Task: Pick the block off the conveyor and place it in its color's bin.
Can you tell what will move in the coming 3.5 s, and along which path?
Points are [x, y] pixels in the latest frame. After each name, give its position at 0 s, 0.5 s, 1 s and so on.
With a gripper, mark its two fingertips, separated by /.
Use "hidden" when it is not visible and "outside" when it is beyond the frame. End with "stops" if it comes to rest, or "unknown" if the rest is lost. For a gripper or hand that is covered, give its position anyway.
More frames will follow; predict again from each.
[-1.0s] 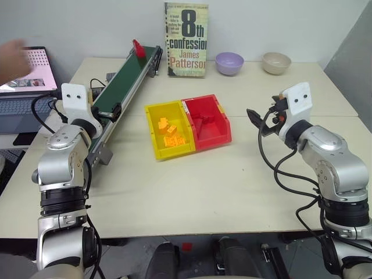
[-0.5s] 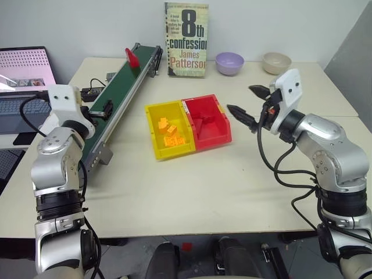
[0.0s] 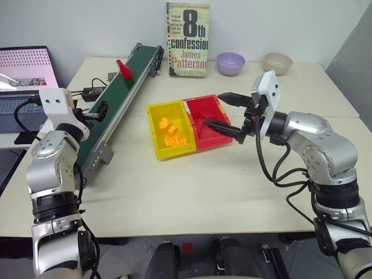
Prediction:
red block: [125, 70] [116, 83] [105, 97] [90, 114] [75, 130] [86, 126] [155, 100] [191, 108]
left gripper: [78, 100]/[105, 102] [77, 103]/[103, 109] [78, 109]/[101, 116] [76, 113]/[98, 121] [77, 125]/[98, 130] [100, 120]/[111, 125] [171, 95]/[179, 103] [206, 102]/[213, 112]
right gripper: [204, 121]/[217, 96] [201, 127]/[213, 100] [199, 138]/[209, 110] [199, 139]/[209, 110] [200, 137]/[210, 109] [205, 135]/[216, 108] [228, 137]/[245, 115] [231, 140]/[251, 119]

